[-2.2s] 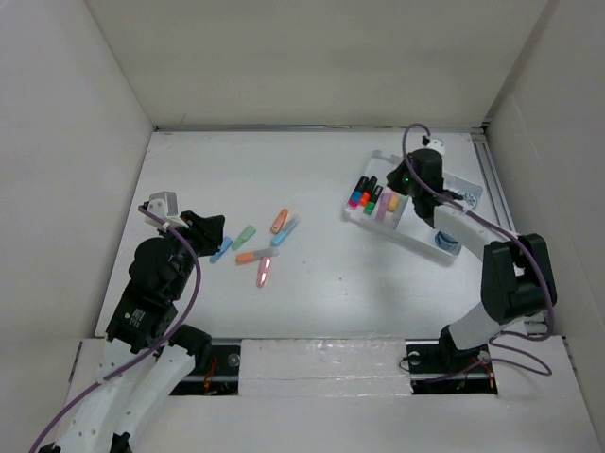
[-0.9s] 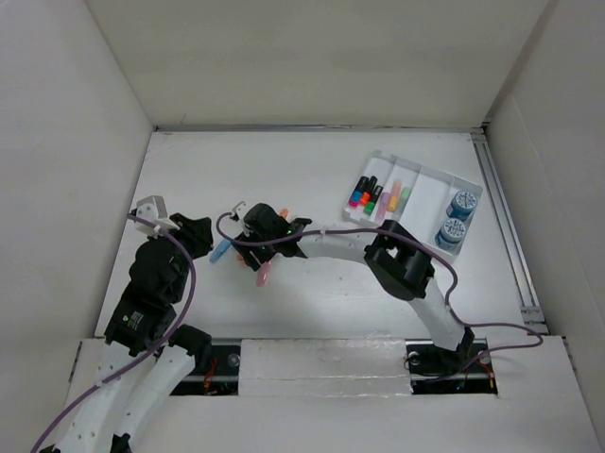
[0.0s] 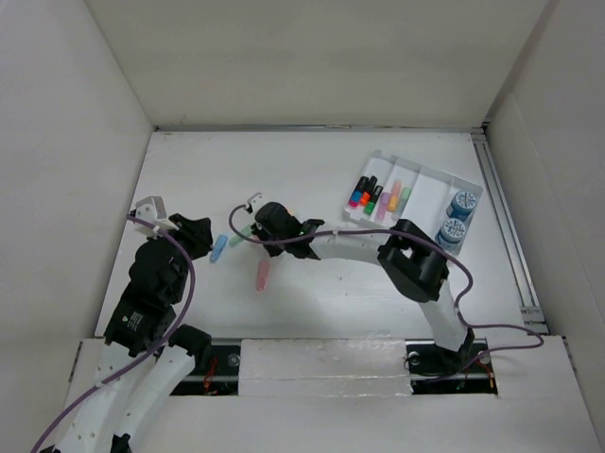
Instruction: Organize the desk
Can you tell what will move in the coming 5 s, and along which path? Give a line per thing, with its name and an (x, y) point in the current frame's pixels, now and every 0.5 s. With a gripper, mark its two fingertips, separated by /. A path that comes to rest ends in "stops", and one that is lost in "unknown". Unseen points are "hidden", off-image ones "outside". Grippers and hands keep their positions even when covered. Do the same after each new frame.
grey highlighter with orange cap: hidden (372, 180) (407, 187) (401, 191) (401, 191) (401, 191) (401, 191) (404, 187) hidden (404, 185) (404, 185)
long light blue highlighter: hidden (285, 231) (285, 231) (285, 231) (285, 231) (285, 230) (302, 231) hidden (388, 207) stops
robot's left gripper: (200, 220)/(207, 218) (219, 218)/(229, 216) (222, 218)/(233, 217) (222, 218)/(233, 217) (222, 218)/(233, 217) (223, 218)/(234, 217) stops
robot's right gripper: (265, 244)/(268, 242) (367, 179)/(371, 180) (407, 178)/(411, 181) (378, 176)/(378, 176) (281, 235)/(303, 232) (279, 232)/(301, 228) (296, 233)/(301, 232) (370, 190)/(375, 191) (389, 186)/(405, 193) (281, 220)/(298, 217) (271, 223)/(286, 219)

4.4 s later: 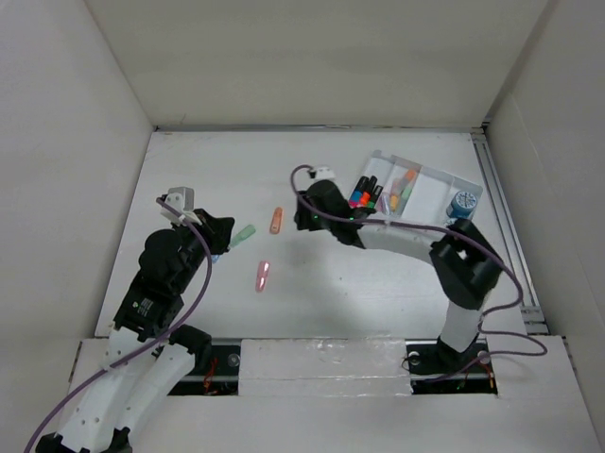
small orange plastic cutter: (277, 221) hidden hidden hidden hidden (418, 210) (418, 210) (418, 210) (418, 210) hidden (419, 207)
small pink plastic cutter: (263, 276) (263, 276) (263, 276) (263, 276) (263, 276) (263, 276) (288, 270) (346, 225) (419, 210) hidden (419, 225)
robot's left gripper: (230, 218)/(233, 218) (227, 218)/(232, 217) (226, 218)/(232, 217) (226, 218)/(233, 217) (223, 217)/(232, 217) (200, 220)/(209, 216) (199, 220)/(208, 216) (202, 219)/(212, 215) (204, 219)/(214, 215) (203, 219)/(213, 216) (187, 221)/(195, 216)
robot's right gripper: (296, 217)/(309, 215) (270, 221)/(286, 218) (305, 230)/(312, 229) (416, 194)/(423, 198) (386, 204)/(387, 204) (255, 284)/(277, 274) (262, 264)/(267, 262) (341, 215)/(348, 216) (426, 195)/(432, 200) (374, 194)/(374, 194) (239, 240)/(257, 236)

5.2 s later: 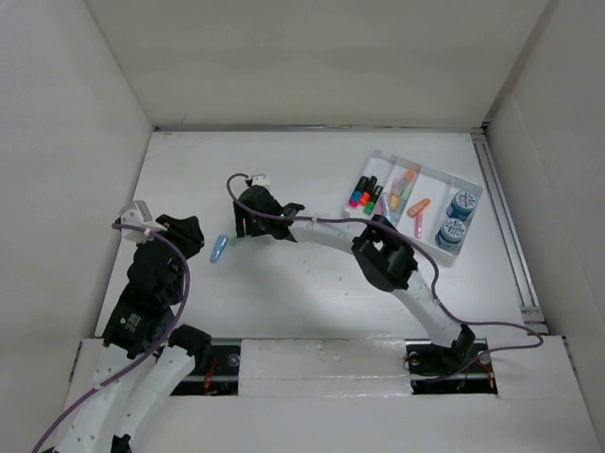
small green plastic cutter: (242, 236) (244, 237) hidden (279, 241) hidden hidden hidden hidden (423, 206) hidden (427, 213)
robot's left gripper: (186, 221)/(193, 216) (185, 221)/(192, 217) (186, 221)/(193, 217) (186, 221)/(194, 217) (188, 221)/(195, 217) (188, 221)/(196, 217) (189, 221)/(196, 217) (190, 221)/(198, 217) (194, 219)/(202, 216) (188, 220)/(196, 215) (165, 224)/(172, 217)
robot's right gripper: (237, 230)/(257, 227) (239, 232)/(258, 228) (274, 234)/(292, 230) (279, 234)/(303, 229) (281, 256)/(301, 253) (266, 247)/(288, 244) (278, 237)/(286, 235) (361, 196)/(369, 198) (426, 194)/(444, 206) (318, 212)/(318, 212) (212, 241)/(235, 233)

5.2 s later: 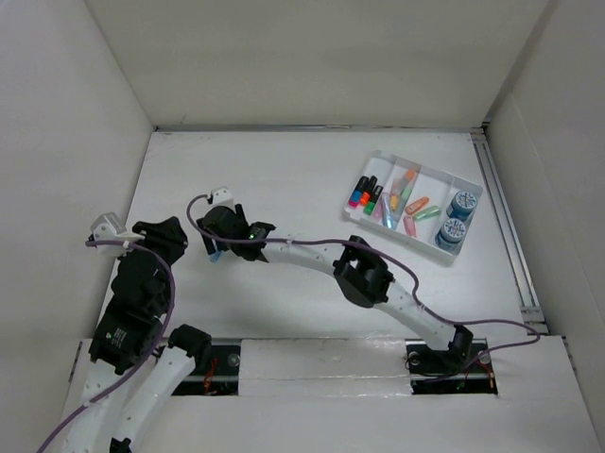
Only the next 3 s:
small blue plastic cutter: (218, 248) hidden hidden hidden hidden (424, 218) hidden
robot's left gripper: (165, 224)/(173, 217) (167, 224)/(175, 217) (170, 223)/(178, 216) (183, 219)/(193, 214) (215, 218)/(229, 217) (222, 218)/(237, 219) (224, 219)/(238, 220)
robot's right gripper: (210, 241)/(232, 231) (229, 249)/(245, 241) (242, 243)/(256, 236) (270, 235)/(277, 232) (406, 187)/(413, 190) (419, 189)/(440, 204) (331, 208)/(336, 207)

